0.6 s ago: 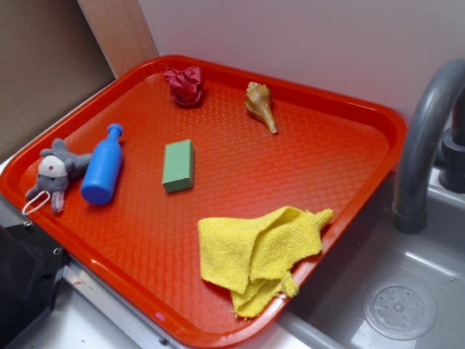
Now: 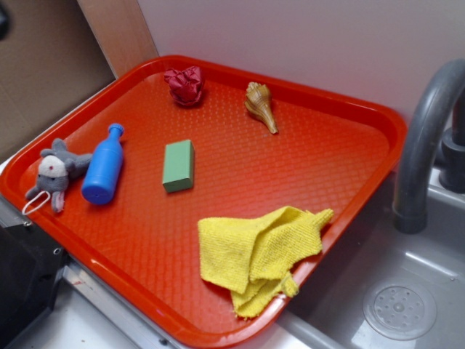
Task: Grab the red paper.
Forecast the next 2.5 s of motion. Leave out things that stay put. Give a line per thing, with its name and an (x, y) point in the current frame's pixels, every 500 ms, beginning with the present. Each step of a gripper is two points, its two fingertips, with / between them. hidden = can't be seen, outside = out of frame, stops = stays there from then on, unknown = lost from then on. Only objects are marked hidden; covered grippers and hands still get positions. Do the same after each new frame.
crumpled red paper: (185, 86) (185, 86) (185, 86) (185, 86) (185, 86) (153, 75)
black robot gripper: outside (56, 27)/(96, 34) (123, 57)/(166, 67) (165, 82)/(206, 92) (170, 96)/(199, 104) (138, 84)/(164, 95)

